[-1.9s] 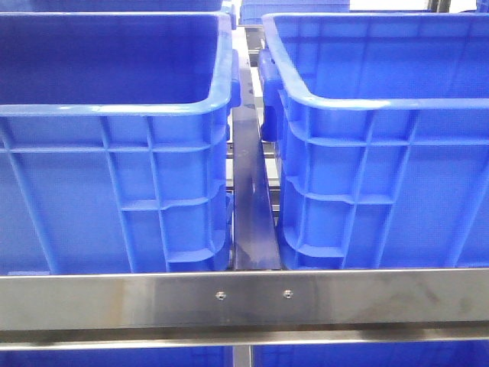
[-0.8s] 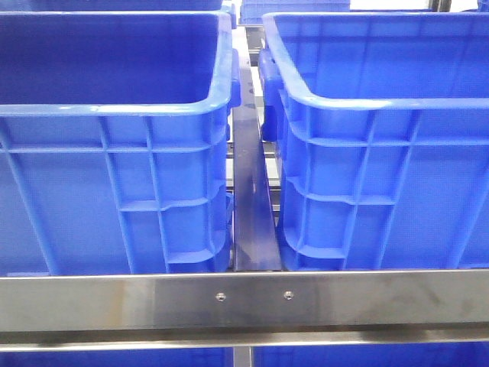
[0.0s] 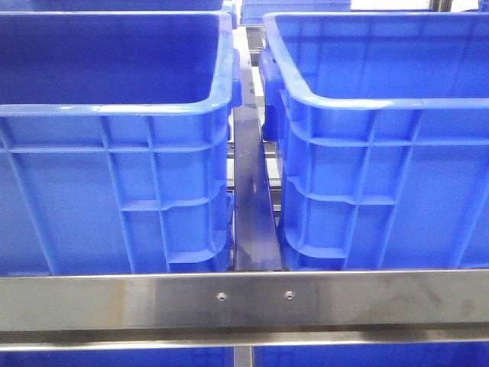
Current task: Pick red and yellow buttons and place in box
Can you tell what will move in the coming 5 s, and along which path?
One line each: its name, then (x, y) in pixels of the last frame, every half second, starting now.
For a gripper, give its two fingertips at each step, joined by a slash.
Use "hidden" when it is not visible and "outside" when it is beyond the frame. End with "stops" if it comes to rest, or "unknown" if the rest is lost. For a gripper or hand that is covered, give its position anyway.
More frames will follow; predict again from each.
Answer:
red push button: hidden hidden hidden hidden hidden hidden hidden (118, 15) (239, 38) (261, 43) (261, 43)
left gripper: outside outside outside (0, 122)/(11, 113) (0, 149)/(19, 139) (34, 106)/(59, 96) (69, 62)/(98, 54) (103, 19)/(138, 11) (217, 46)/(263, 35) (238, 52)/(286, 41) (238, 52)/(286, 41)

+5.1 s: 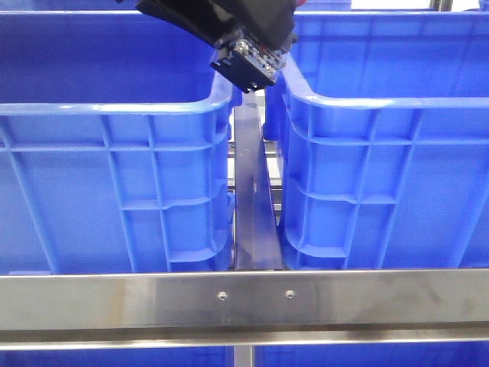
red push button: (261, 43) (261, 43) (261, 43) (261, 43) (261, 43) (278, 35) (357, 11) (407, 59) (403, 101) (391, 112) (397, 115)
left gripper: (238, 52)/(286, 41) (238, 52)/(286, 41) (238, 52)/(286, 41) (238, 52)/(286, 41) (235, 53)/(288, 40) (226, 52)/(299, 28) (235, 37)/(315, 0) stops
right gripper: outside outside outside (317, 0)/(315, 28) (286, 0)/(289, 24) (280, 0)/(290, 17) outside (396, 24)/(418, 34) (390, 73)/(416, 80) (375, 85)/(402, 89) (365, 89)/(402, 91)

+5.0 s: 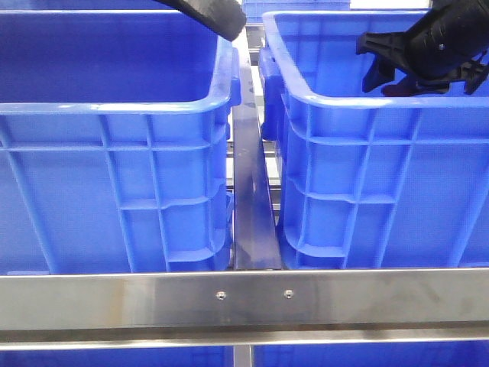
yellow push button: hidden hidden hidden hidden hidden hidden hidden hidden (148, 51) (241, 29) (259, 34)
left gripper: (235, 35)/(315, 0) (235, 32)/(315, 0) (235, 28)/(315, 0) (162, 23)/(238, 0) (88, 18)/(161, 0) (66, 49)/(127, 34) (77, 103)/(122, 92) (90, 133)/(122, 123) (132, 71)/(160, 58) (224, 45)/(258, 33) (236, 49)/(276, 39)
right gripper: (365, 89)/(402, 91) (377, 59)/(413, 65) (447, 0)/(474, 2) outside outside outside outside outside outside outside outside

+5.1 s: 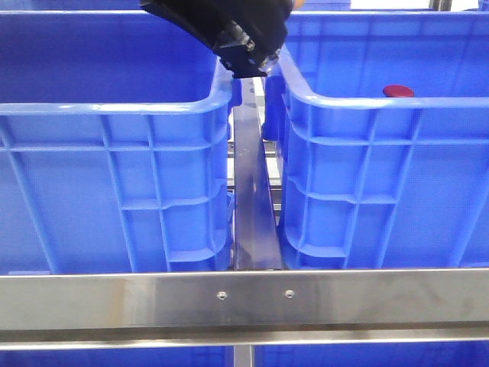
yellow push button: (263, 35) (263, 35) (294, 27) (345, 14) (405, 11) (481, 51) (481, 94) (464, 106) (466, 113) hidden hidden
left gripper: (238, 50)/(280, 40) (238, 50)/(280, 40) (232, 46)/(284, 34) (220, 38)/(291, 24) (211, 32)/(296, 16) (211, 31)/(297, 15) (212, 28)/(297, 12) (210, 27)/(295, 13) (210, 25)/(295, 11) (212, 15)/(296, 6) (213, 5)/(296, 0)
right gripper: outside (277, 0)/(281, 23) outside outside outside (477, 15)/(487, 22) (473, 62)/(487, 69) (448, 81)/(477, 84) (447, 89)/(479, 92) outside outside

